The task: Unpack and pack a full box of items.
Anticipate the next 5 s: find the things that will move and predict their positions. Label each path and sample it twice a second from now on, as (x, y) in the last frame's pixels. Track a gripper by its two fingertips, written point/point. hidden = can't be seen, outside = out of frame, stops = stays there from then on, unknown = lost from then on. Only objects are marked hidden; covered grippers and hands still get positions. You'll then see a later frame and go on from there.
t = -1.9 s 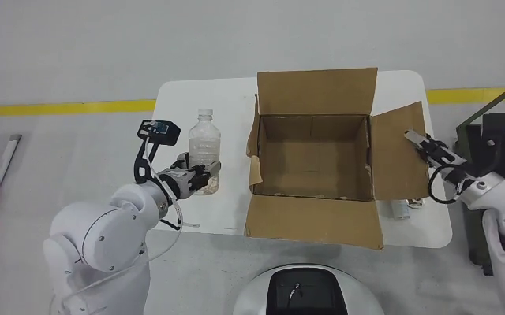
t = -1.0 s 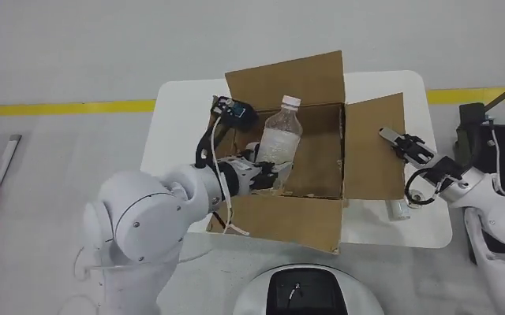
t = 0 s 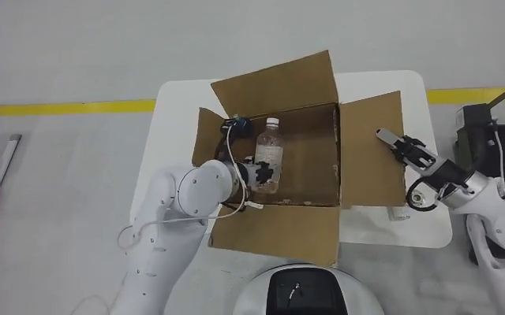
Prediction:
brown cardboard box: (285, 158) (279, 162) (275, 166) (279, 165) (291, 163) stops
clear plastic water bottle: (268, 157) (271, 158) (277, 166) (263, 181) (257, 178) stops
robot's left gripper: (258, 166)/(281, 168) (264, 169)/(284, 164) (270, 178)/(290, 172) (259, 179)/(297, 167) (257, 168)/(302, 167) (259, 168)/(306, 171) stops
robot's right gripper: (376, 132)/(376, 132) (372, 137)/(372, 137) (363, 142)/(363, 142) (364, 141)/(364, 142) (376, 137)/(376, 137) (399, 133)/(430, 143) (410, 166)/(445, 166) (420, 176)/(421, 176) (393, 192)/(418, 189) (385, 199)/(410, 196) (379, 201)/(410, 197)

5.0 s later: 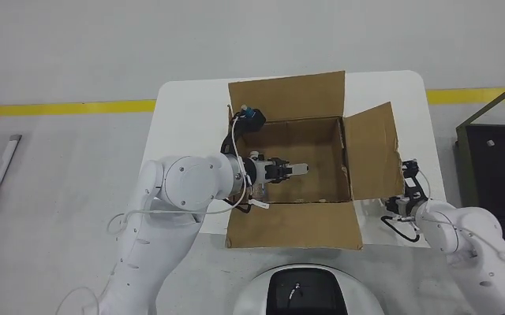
small white spray bottle: (397, 198) (398, 192) (409, 163) (423, 138) (386, 150) (350, 160) (320, 162) (290, 165) (280, 165) (283, 165) (289, 168)
robot's left gripper: (261, 166)/(309, 169) (261, 166)/(309, 169) (261, 166)/(309, 169) (255, 154)/(306, 162) (204, 140)/(255, 135) (204, 140)/(255, 135) (165, 136)/(206, 116) stops
robot's right gripper: (379, 201)/(410, 197) (382, 197)/(401, 195) (409, 154)/(419, 156) (416, 135)/(413, 139) (346, 160)/(347, 161) (346, 158)/(348, 159) (302, 162)/(309, 162) (277, 168)/(286, 168) (269, 167)/(285, 166) (287, 157)/(302, 159) (363, 125)/(363, 125)

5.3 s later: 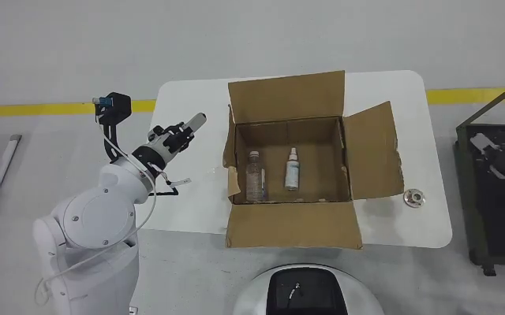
round metal flange: (414, 198) (414, 198) (414, 198) (414, 198) (414, 198) (414, 198) (414, 198) (414, 198) (411, 196) (420, 163) (403, 146)
robot's right gripper: (472, 136)/(472, 137) (445, 199)/(445, 199) (440, 201)/(441, 201) (413, 193)/(440, 190) (407, 195)/(437, 191) (399, 199)/(440, 192) (404, 199)/(429, 195) (404, 199)/(425, 196) (407, 198)/(418, 196) (409, 161)/(414, 165) (426, 137)/(418, 144)

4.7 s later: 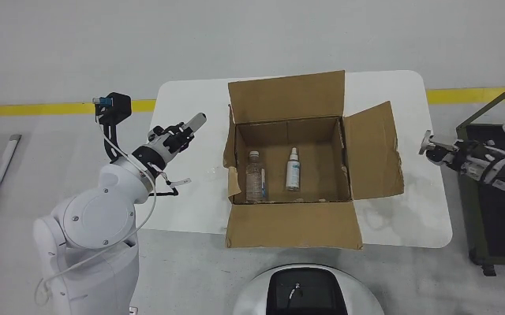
small white spray bottle: (294, 170) (294, 170) (294, 170) (294, 170) (293, 170) (291, 170) (288, 170) (290, 170) (282, 170) (293, 170) (285, 170)
round metal flange: (427, 143) (387, 149) (337, 155) (327, 163) (313, 165) (309, 166) hidden (316, 169) (316, 165) stops
robot's right gripper: (429, 139)/(428, 146) (391, 144)/(388, 150) (335, 152)/(344, 152) (328, 160)/(338, 160) (306, 165)/(315, 163) (304, 164)/(313, 163) (292, 173)/(301, 172) (301, 165)/(309, 164) (303, 166)/(304, 166) (278, 156)/(311, 153) (397, 104)/(398, 106)

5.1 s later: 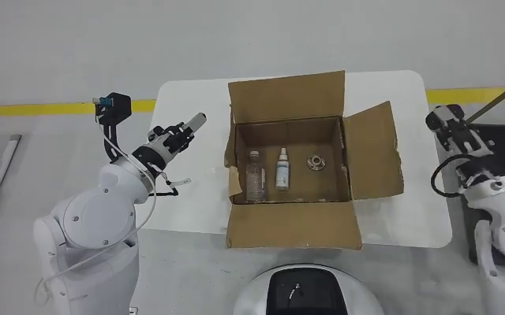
small white spray bottle: (282, 170) (290, 170) (295, 170) stops
robot's left gripper: (165, 136)/(207, 116) (165, 136)/(207, 116) (165, 136)/(207, 116) (180, 136)/(219, 129) (220, 150)/(221, 150) (254, 155)/(254, 156) (258, 164)/(258, 164) (226, 155)/(259, 160) (201, 154)/(245, 159) (187, 152)/(233, 179) (188, 192)/(223, 228)
robot's right gripper: (434, 108)/(434, 108) (377, 142)/(377, 143) (312, 166)/(313, 166) (348, 141)/(349, 141) (384, 120)/(384, 120) (348, 92)/(348, 92) (336, 98)/(337, 98) (328, 124)/(328, 124) (308, 145)/(309, 145) (306, 144)/(306, 144) (303, 145)/(303, 145)

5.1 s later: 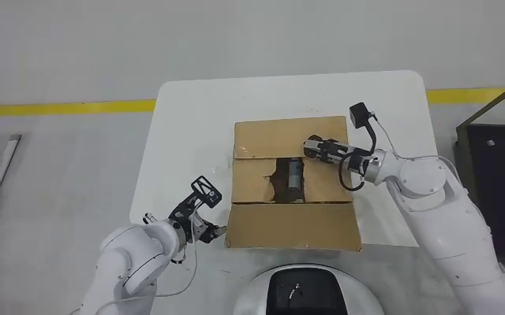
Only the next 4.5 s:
brown cardboard box: (292, 171) (296, 167) (297, 166) (297, 165) (297, 165) (299, 165) stops
robot's left gripper: (194, 195)/(229, 232) (209, 181)/(248, 217) (200, 160)/(244, 181) (196, 156)/(240, 173) (191, 155)/(236, 172) (200, 169)/(242, 187) (208, 156)/(250, 170) (194, 148)/(240, 159) (191, 139)/(239, 148) (218, 116)/(269, 134)
robot's right gripper: (303, 145)/(303, 145) (300, 144)/(300, 144) (309, 133)/(309, 134) (304, 143)/(305, 143) (298, 150)/(298, 150) (298, 149)/(298, 149) (297, 150)/(297, 150) (298, 151)/(298, 151) (298, 152)/(298, 152) (307, 140)/(308, 140)

